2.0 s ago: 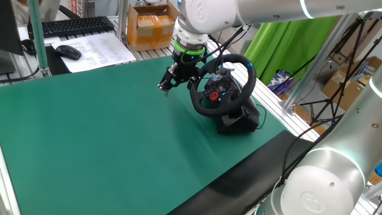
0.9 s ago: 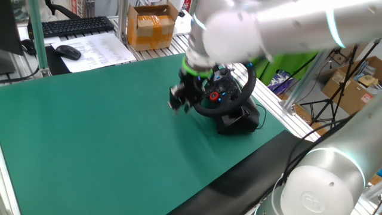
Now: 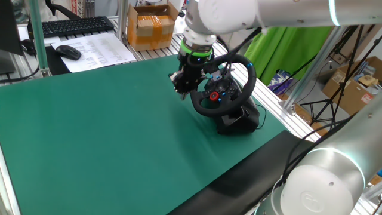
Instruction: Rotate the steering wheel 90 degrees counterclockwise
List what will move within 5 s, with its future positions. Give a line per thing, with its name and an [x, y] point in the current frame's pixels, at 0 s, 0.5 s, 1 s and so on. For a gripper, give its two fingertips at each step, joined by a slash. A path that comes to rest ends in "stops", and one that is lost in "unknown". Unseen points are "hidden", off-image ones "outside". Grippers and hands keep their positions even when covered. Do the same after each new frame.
gripper: [181, 98]/[181, 98] [184, 87]/[184, 87] [191, 87]/[191, 87] [191, 87]/[191, 87] [191, 87]/[191, 87] [191, 87]/[191, 87] [191, 87]/[191, 87] [191, 87]/[191, 87] [192, 86]/[192, 86] [196, 81]/[200, 82] [203, 73]/[219, 72]

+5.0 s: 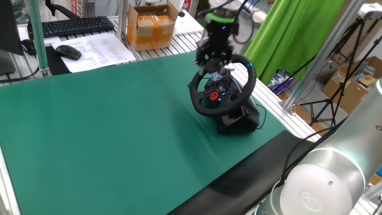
gripper: [203, 73]/[219, 72] [220, 68]/[234, 65] [231, 64]/[244, 59] [239, 60]/[250, 55] [243, 61]/[254, 57] [243, 61]/[253, 57] [241, 63]/[252, 60] [236, 65]/[246, 62] [237, 64]/[243, 62] [231, 64]/[236, 63] [226, 66]/[231, 65]

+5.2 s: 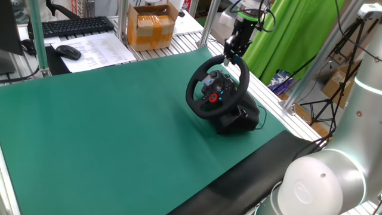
gripper: [226, 65]/[232, 64] [228, 62]/[241, 60] [237, 62]/[251, 60] [240, 67]/[250, 66] [239, 68]/[245, 67] [234, 67]/[239, 66] [230, 66]/[235, 65] [226, 65]/[231, 64] [225, 64]/[235, 63] [229, 62]/[246, 59] [235, 64]/[250, 61]

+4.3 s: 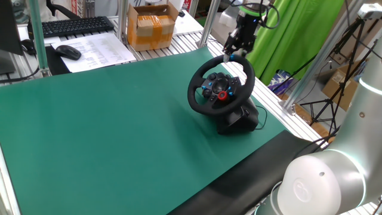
gripper: [227, 63]/[240, 61] [232, 62]/[250, 59] [239, 66]/[250, 65] [241, 67]/[248, 66] [238, 66]/[245, 65] [235, 60]/[241, 59] [236, 60]/[242, 59] [236, 60]/[242, 59] [236, 60]/[242, 59] [230, 62]/[236, 62] [227, 62]/[242, 61]

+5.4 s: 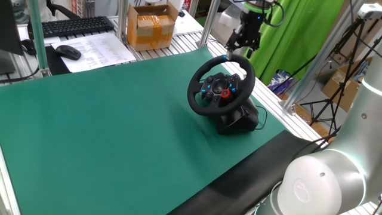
gripper: [228, 59]/[247, 58] [233, 65]/[249, 64] [234, 66]/[248, 65] [237, 67]/[244, 66] [236, 65]/[242, 65] [229, 66]/[235, 65] [225, 65]/[231, 65] [224, 65]/[230, 64] [224, 64]/[234, 63] [226, 63]/[239, 62] [226, 63]/[239, 62]

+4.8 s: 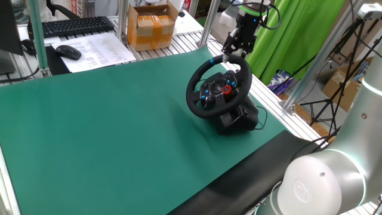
gripper: [226, 63]/[239, 62] [226, 63]/[239, 62] [226, 63]/[239, 62] [226, 64]/[241, 63] [231, 74]/[241, 73] [231, 72]/[239, 72] [229, 67]/[236, 67] [229, 68]/[235, 67] [228, 66]/[240, 65] [223, 62]/[243, 60] [222, 63]/[239, 61]

